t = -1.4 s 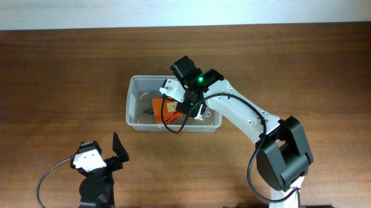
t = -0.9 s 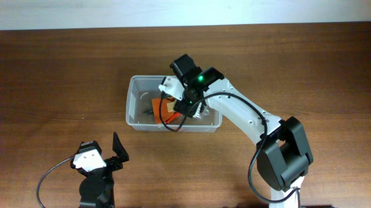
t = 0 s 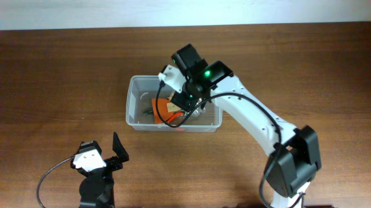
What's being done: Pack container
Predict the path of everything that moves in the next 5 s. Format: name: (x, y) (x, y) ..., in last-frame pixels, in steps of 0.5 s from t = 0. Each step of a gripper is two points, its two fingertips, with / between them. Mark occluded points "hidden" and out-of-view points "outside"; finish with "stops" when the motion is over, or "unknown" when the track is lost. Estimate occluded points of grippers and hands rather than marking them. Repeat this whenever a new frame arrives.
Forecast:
clear pack of colored pieces with white label: (187, 109) (188, 116) stops
robot's right gripper: (177, 104)/(185, 90) (178, 121)/(187, 104) (177, 101)/(192, 81) (247, 16)/(285, 9) (249, 16)/(286, 11) (249, 16)/(286, 11) (266, 10)/(309, 5) outside outside (339, 140)/outside (288, 125)/(317, 134)

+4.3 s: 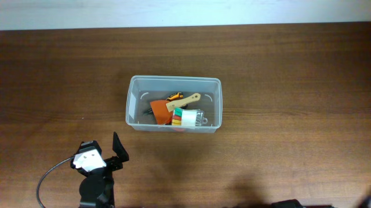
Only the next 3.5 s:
robot's right gripper: outside (299, 125)/(330, 135) (282, 122)/(310, 130) (273, 122)/(299, 128) (260, 127)/(289, 126) stops

